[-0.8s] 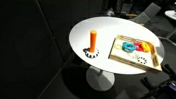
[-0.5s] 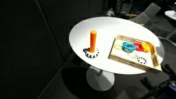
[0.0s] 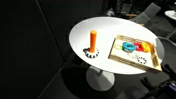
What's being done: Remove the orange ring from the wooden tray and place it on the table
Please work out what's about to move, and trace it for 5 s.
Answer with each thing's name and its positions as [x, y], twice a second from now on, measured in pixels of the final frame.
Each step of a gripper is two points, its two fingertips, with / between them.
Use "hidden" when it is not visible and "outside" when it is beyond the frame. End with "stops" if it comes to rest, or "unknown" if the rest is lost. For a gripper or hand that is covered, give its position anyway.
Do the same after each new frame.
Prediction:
orange ring: [145, 47] [145, 47] [145, 47] [145, 47] [145, 47] [145, 47] [145, 47] [146, 47] [145, 47] [145, 42] [149, 33]
gripper: outside outside/[174, 28] [161, 32]/[154, 34] [154, 34]/[147, 37] [154, 37]/[147, 40] [154, 42]/[147, 44] [151, 44]/[144, 47] [147, 46]/[141, 49] [144, 48]/[142, 49] [143, 42]/[143, 43] [148, 32]/[147, 32]

